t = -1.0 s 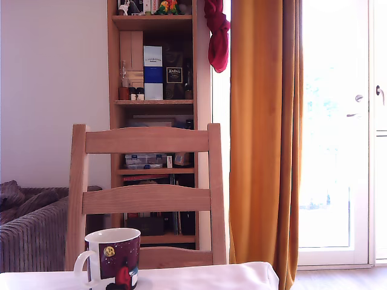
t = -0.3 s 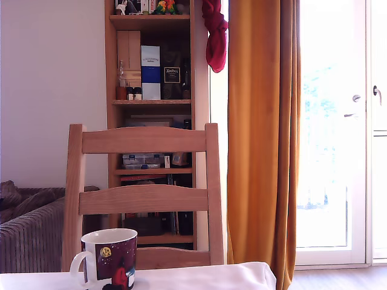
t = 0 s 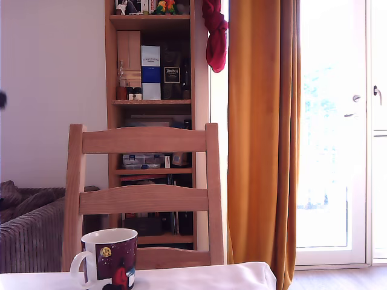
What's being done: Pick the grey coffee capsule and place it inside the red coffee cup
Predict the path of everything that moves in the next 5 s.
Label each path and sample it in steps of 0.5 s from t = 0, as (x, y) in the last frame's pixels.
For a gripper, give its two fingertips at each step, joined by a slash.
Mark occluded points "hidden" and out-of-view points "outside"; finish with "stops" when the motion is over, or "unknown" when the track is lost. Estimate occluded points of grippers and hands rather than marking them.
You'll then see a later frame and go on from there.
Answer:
gripper: (0, 104)/(0, 104) (4, 226)/(18, 212) (58, 234)/(96, 213) (81, 267)/(125, 256) outside outside outside (165, 243)/(184, 239) (118, 221)/(136, 218) (104, 225)/(122, 222) (85, 231)/(114, 228)

